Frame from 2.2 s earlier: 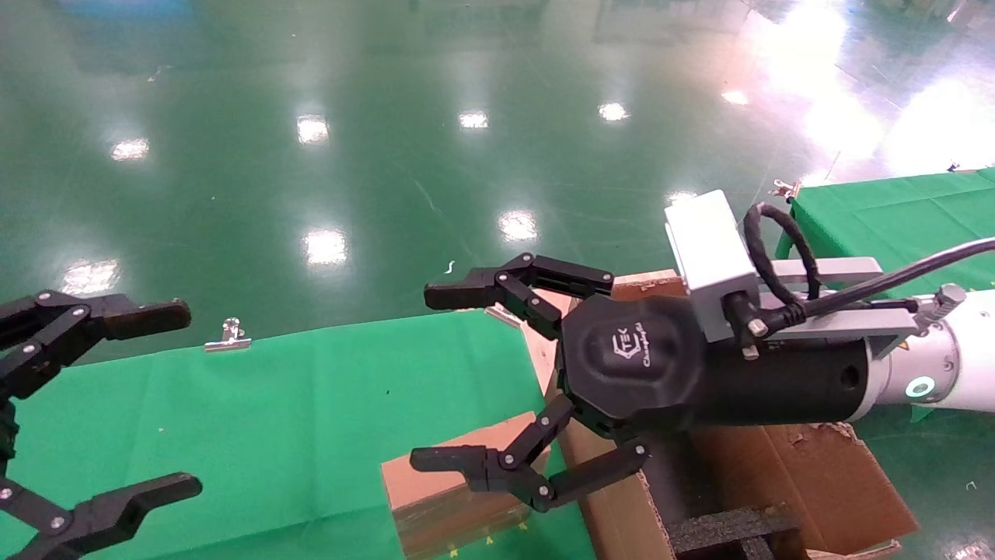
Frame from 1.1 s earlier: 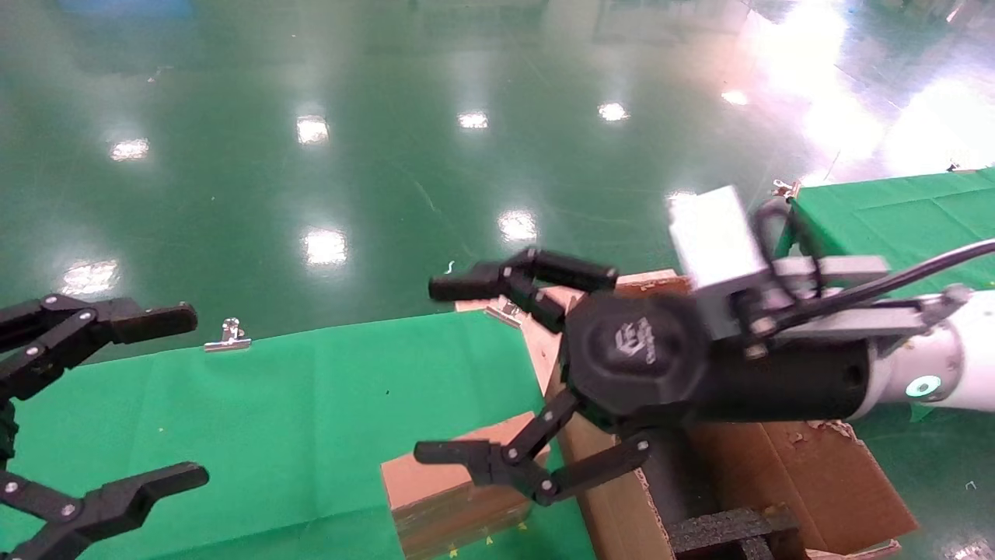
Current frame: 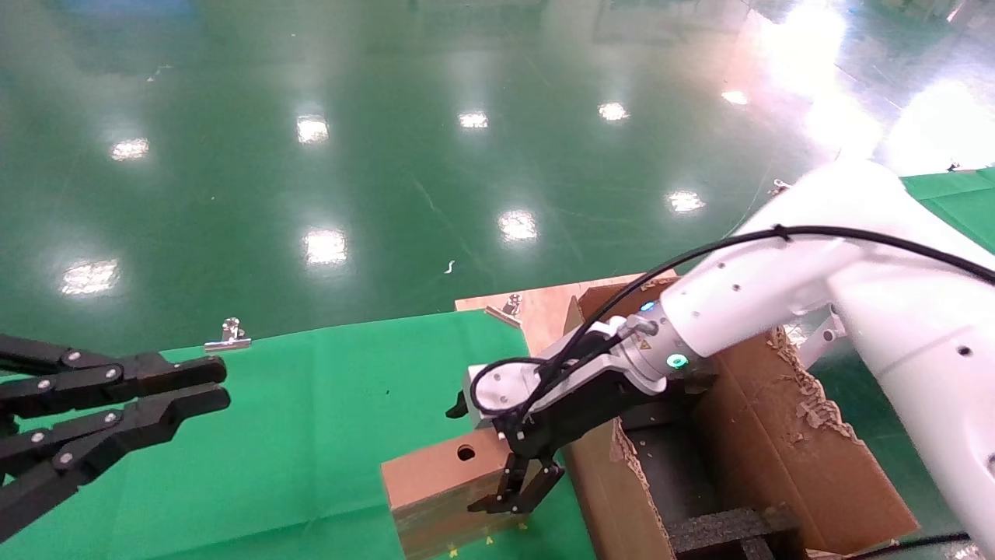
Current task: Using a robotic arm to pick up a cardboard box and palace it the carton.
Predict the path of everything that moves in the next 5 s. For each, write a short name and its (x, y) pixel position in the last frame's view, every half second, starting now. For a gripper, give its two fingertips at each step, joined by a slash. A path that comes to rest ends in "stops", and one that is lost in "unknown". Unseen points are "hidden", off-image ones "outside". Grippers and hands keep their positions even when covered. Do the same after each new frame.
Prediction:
small brown cardboard box: (463, 485) (463, 485) (463, 485) (462, 480) (454, 454) (565, 369) (676, 285) (714, 321) (752, 357) (779, 388) (775, 395)
robot's left gripper: (104, 435)/(102, 401) (105, 422)/(104, 412) (103, 437)/(101, 399) (89, 476)/(85, 371) (67, 509)/(64, 354) (59, 518)/(57, 350) stops
robot's right gripper: (472, 502)/(455, 428) (487, 504)/(461, 436) (482, 501)/(460, 441) (473, 491)/(460, 454) (460, 424)/(455, 406) (514, 286)/(511, 268) (688, 275)/(688, 258) (805, 351)/(807, 336) (809, 369)/(811, 354) (790, 364)/(796, 353) (786, 368)/(796, 361)

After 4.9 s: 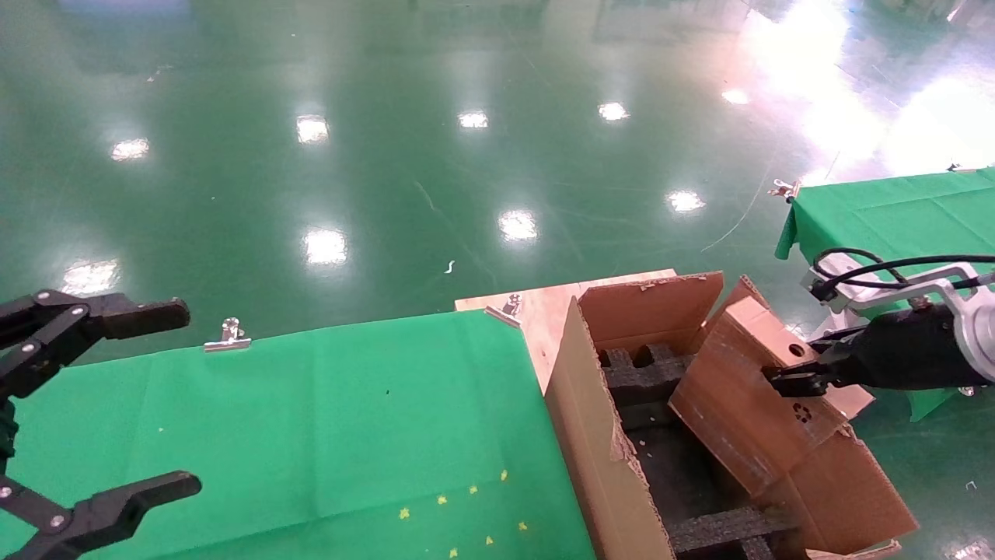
small brown cardboard box: (768, 397) (800, 389) (796, 398) (782, 412) (764, 427) (749, 441) (743, 454) (739, 455) (732, 451) (724, 467) (724, 467)
robot's right gripper: (781, 368)/(791, 361) (809, 366)/(822, 362) (804, 376)/(816, 373) (785, 390)/(795, 387) (764, 411)/(773, 408) (745, 435)/(754, 433) (730, 453)/(738, 450) (727, 452)/(736, 449) (722, 413)/(743, 405) (697, 324)/(738, 309) (661, 237)/(713, 215)

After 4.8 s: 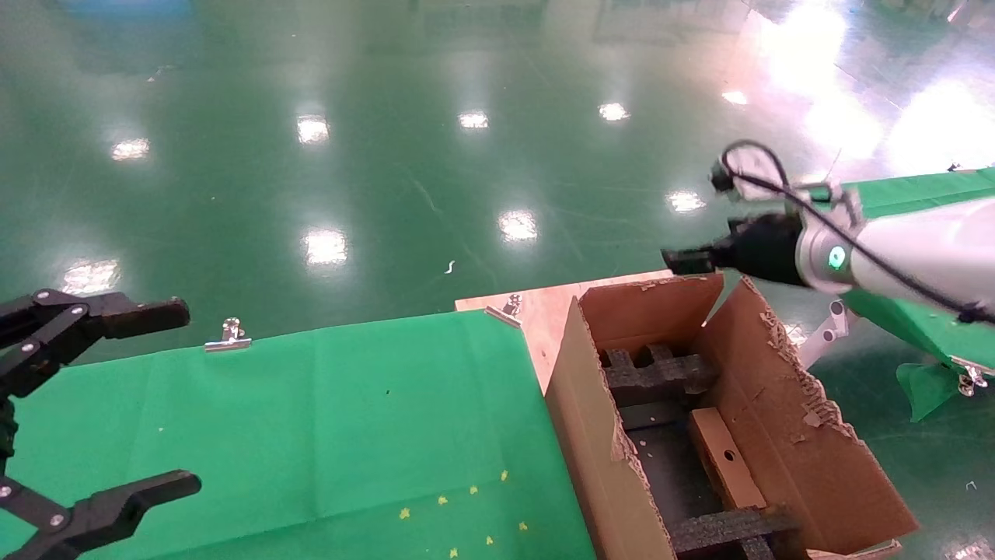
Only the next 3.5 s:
robot's right gripper: (671, 259)/(720, 239) (653, 241)/(705, 217) (605, 297)/(650, 270) (531, 357)/(569, 318) (458, 403)/(484, 338) (425, 436)/(435, 316) stops

